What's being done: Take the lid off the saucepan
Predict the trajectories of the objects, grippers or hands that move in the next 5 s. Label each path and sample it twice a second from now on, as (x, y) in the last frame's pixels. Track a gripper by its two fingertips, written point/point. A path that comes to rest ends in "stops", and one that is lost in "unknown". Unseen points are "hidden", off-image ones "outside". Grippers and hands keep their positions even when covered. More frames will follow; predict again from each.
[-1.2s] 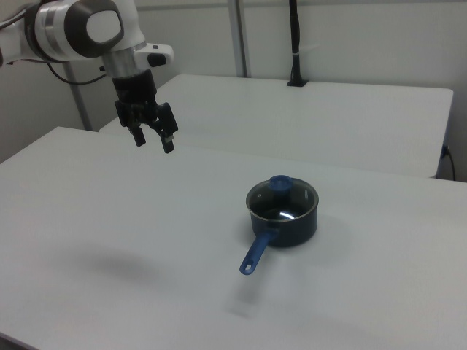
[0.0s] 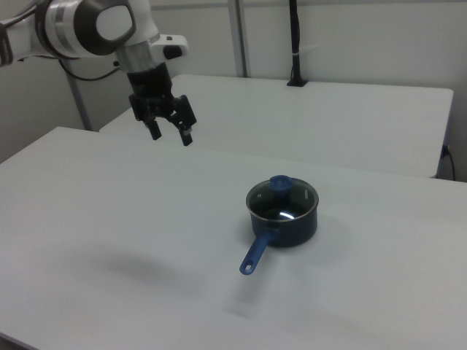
glass lid with blue knob: (282, 198) (282, 198) (282, 198) (282, 198) (281, 196) (264, 191) (224, 181) (193, 185) (180, 214) (170, 236) (170, 237)
gripper: (187, 144)/(159, 139) (241, 144)/(210, 140) (282, 163)/(250, 158) (293, 185)/(262, 180) (295, 190)/(271, 187) (295, 184)/(276, 182) (255, 158)/(236, 158) (198, 180)/(179, 180) (179, 216)/(160, 217) (182, 231)/(161, 232) (181, 199)/(152, 199)

